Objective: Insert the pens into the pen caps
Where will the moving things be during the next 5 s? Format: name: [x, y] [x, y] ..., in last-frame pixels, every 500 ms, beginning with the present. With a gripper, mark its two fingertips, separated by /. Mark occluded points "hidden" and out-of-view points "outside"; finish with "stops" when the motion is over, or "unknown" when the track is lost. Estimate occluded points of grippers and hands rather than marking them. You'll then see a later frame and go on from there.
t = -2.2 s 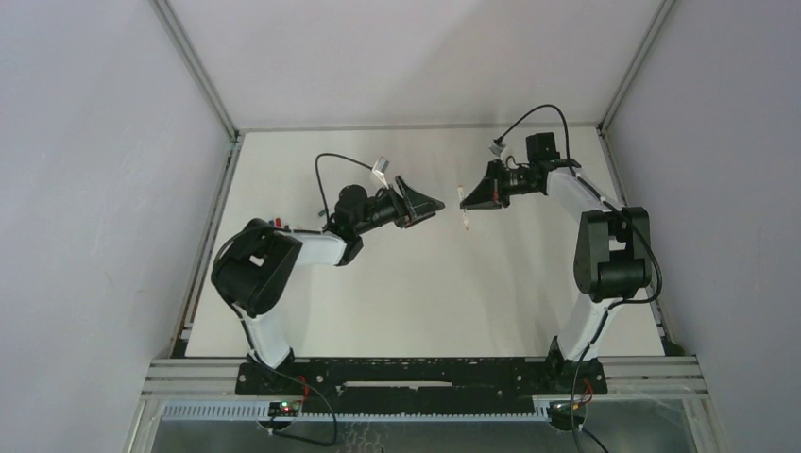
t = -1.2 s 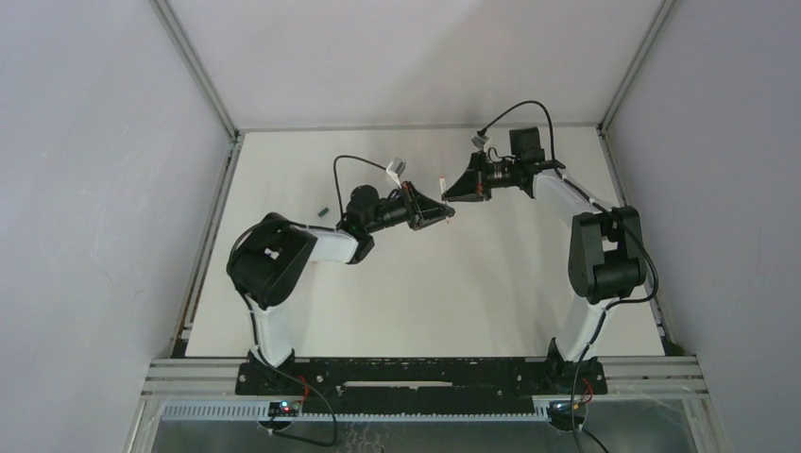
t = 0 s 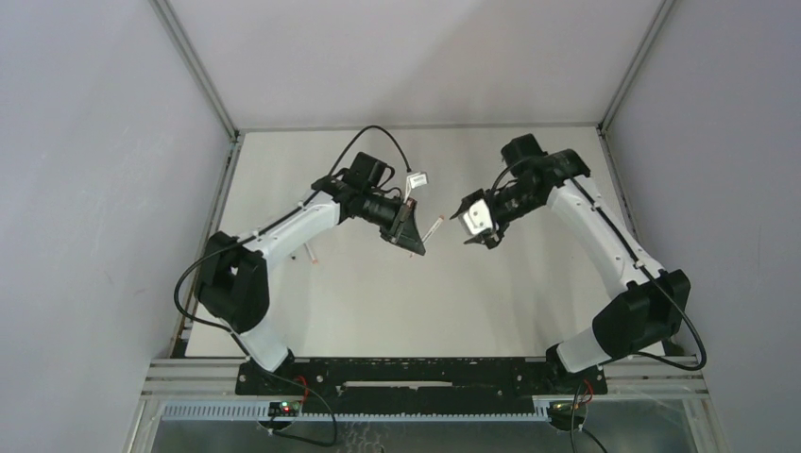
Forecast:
white pen with orange tip: [427, 235] [430, 244] [434, 252] [436, 256] [444, 264] [461, 253] [478, 231] stops
orange pen cap: hidden hidden hidden hidden hidden hidden [386, 216] [386, 216] [386, 217] [384, 227] [377, 255]
robot's left gripper: [424, 252]/[424, 253] [429, 261]/[429, 262] [429, 265]/[430, 265] [430, 266]/[431, 266] [418, 248]/[424, 256] [372, 204]/[396, 218] [372, 212]/[390, 215] [383, 206]/[391, 209] [384, 216]/[388, 219] [386, 230]/[387, 231] [379, 266]/[381, 269]
robot's right gripper: [463, 242]/[450, 219] [444, 254]/[430, 237] [439, 252]/[431, 243] [436, 250]/[433, 246] [447, 260]/[444, 255] [468, 261]/[467, 256] [479, 245]/[480, 242] stops

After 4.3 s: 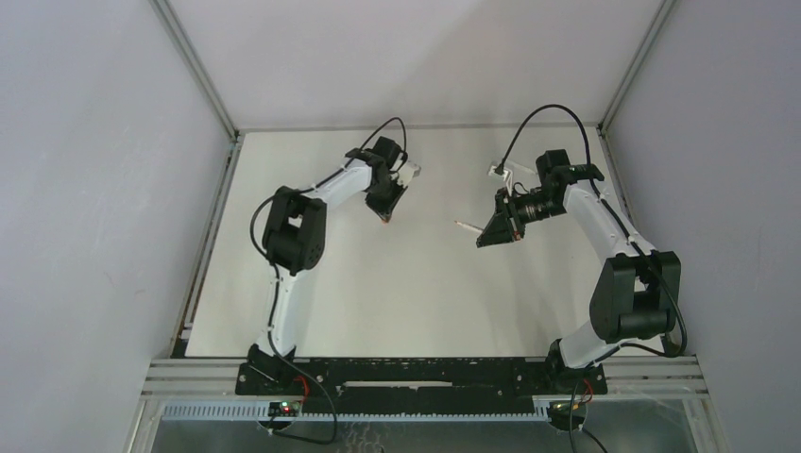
orange pen cap: [386, 218] [379, 246] [374, 269] hidden hidden [374, 267] [368, 262] stops
robot's left gripper: [387, 220]/[389, 221] [377, 261]/[379, 265] [378, 262]/[380, 267] [385, 238]/[386, 240] [381, 274]/[382, 274] [378, 270]/[378, 270] [366, 266]/[367, 266] [364, 259]/[365, 260] [362, 235]/[363, 236] [323, 197]/[354, 192] [355, 254]/[368, 246]

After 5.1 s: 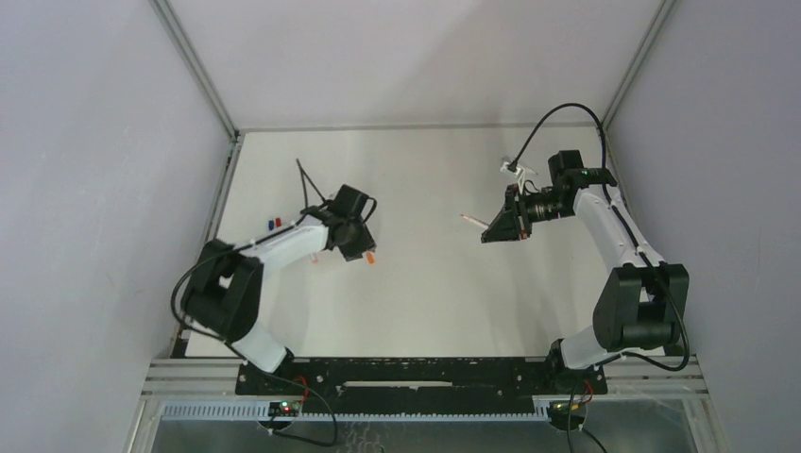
white pen with orange tip: [482, 225] [482, 225] [482, 225] [482, 225] [483, 225] [466, 238] [443, 223] [424, 205] [412, 196] [405, 190] [402, 188]
orange pen cap: [369, 258] [369, 258] [368, 258] [368, 258] [364, 259] [365, 250] [372, 214] [377, 177] [375, 159] stops
robot's left gripper: [362, 255]/[372, 250] [361, 263]/[371, 258] [365, 258]/[371, 256] [366, 258]/[369, 258] [365, 258]/[367, 258] [363, 253]/[366, 252] [374, 219]/[376, 219] [379, 169]/[380, 169] [372, 155]/[373, 155] stops
robot's right gripper: [482, 238]/[483, 236] [483, 238]/[483, 236] [483, 238]/[483, 236] [483, 238]/[483, 236] [483, 237]/[484, 235] [467, 253]/[467, 249] [439, 234]/[439, 229] [414, 215]/[415, 210] [405, 203]/[407, 199] [396, 205]/[397, 201] [392, 204]/[394, 201]

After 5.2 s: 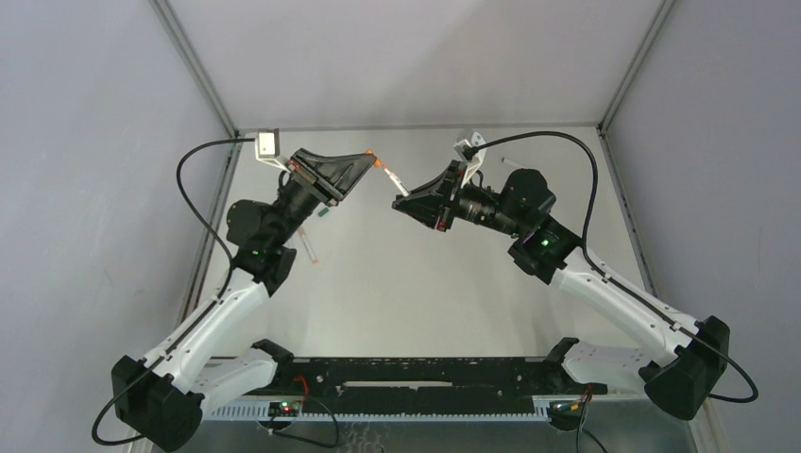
white pen with orange tip: [402, 188] [401, 188] [402, 188] [405, 189] [411, 194] [417, 199] [422, 204] stops
orange pen cap: [374, 159] [378, 161] [383, 166] [386, 169] [391, 171] [396, 176] [401, 180] stops
robot's left gripper: [373, 156]/[373, 156] [376, 158]/[376, 159] [383, 164]/[383, 164] [388, 171]/[388, 176] [370, 178]/[374, 203] [377, 150]/[378, 178] [390, 159]/[382, 184] [396, 163]/[390, 179] [401, 171]/[398, 178] [405, 177]/[404, 180] [406, 174]/[405, 177]
robot's right gripper: [392, 204]/[394, 200] [392, 204]/[394, 200] [391, 203]/[393, 199] [391, 204]/[392, 200] [403, 206]/[404, 202] [413, 217]/[414, 213] stops

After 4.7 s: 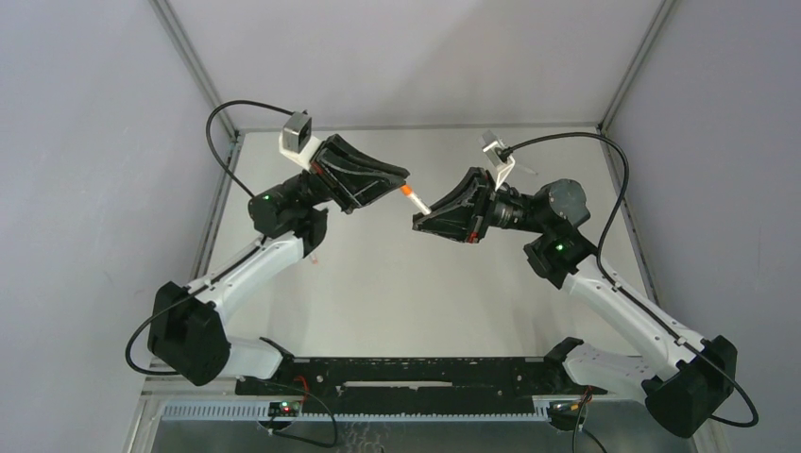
white pen with orange tip: [425, 210] [425, 200] [415, 178] [411, 157] [416, 159] [417, 154] [418, 159] [421, 167] stops
orange pen cap: [403, 186] [401, 176] [388, 156] [383, 135] [391, 135] [394, 130] [397, 134] [398, 143] stops
robot's left gripper: [406, 179]/[404, 182] [405, 171]/[403, 174] [391, 147]/[390, 150] [386, 124]/[385, 127] [393, 127]/[392, 129] [417, 147]/[415, 152] [422, 155]/[417, 169] [423, 166]/[420, 174] stops
robot's right gripper: [414, 223]/[413, 219] [416, 214]/[415, 210] [405, 190]/[404, 186] [398, 166]/[396, 163] [406, 175]/[405, 172] [408, 170]/[407, 168] [410, 173]/[410, 171] [411, 184]/[410, 182] stops

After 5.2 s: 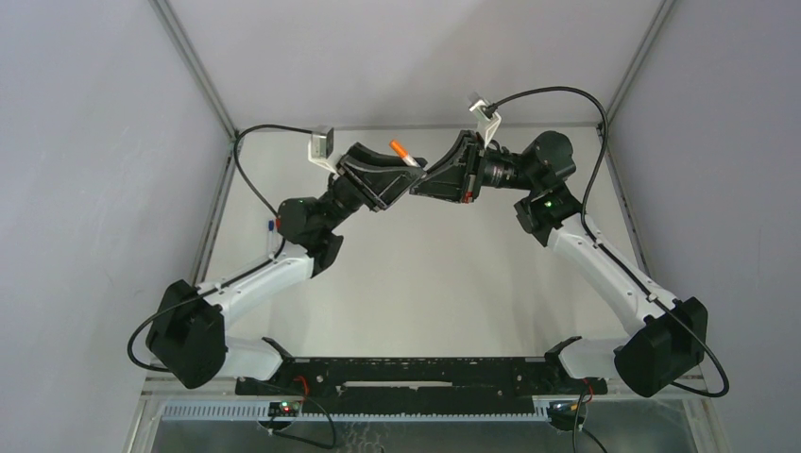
white pen with orange tip: [421, 171] [420, 174] [422, 178] [423, 183] [425, 185] [428, 186] [431, 195] [432, 196] [430, 196] [426, 186] [423, 170]
orange pen cap: [398, 149] [400, 152] [406, 156] [409, 160] [411, 162] [414, 161] [417, 172] [418, 174] [417, 174] [413, 163] [409, 148]
robot's left gripper: [423, 163]/[421, 171] [420, 166]/[420, 166] [428, 174]/[428, 174] [428, 177]/[428, 177] [428, 179]/[428, 180] [413, 175]/[417, 201] [400, 161]/[402, 183] [411, 157]/[408, 171] [420, 162]/[418, 169] [423, 165]/[423, 165] [413, 138]/[413, 138]
robot's right gripper: [410, 189]/[410, 186] [411, 190]/[410, 187] [413, 196]/[412, 188] [412, 204]/[411, 193] [410, 201]/[410, 197] [414, 202]/[413, 198] [419, 215]/[418, 211] [418, 216]/[417, 212] [417, 215]/[416, 211] [419, 213]/[418, 210] [409, 181]/[408, 178]

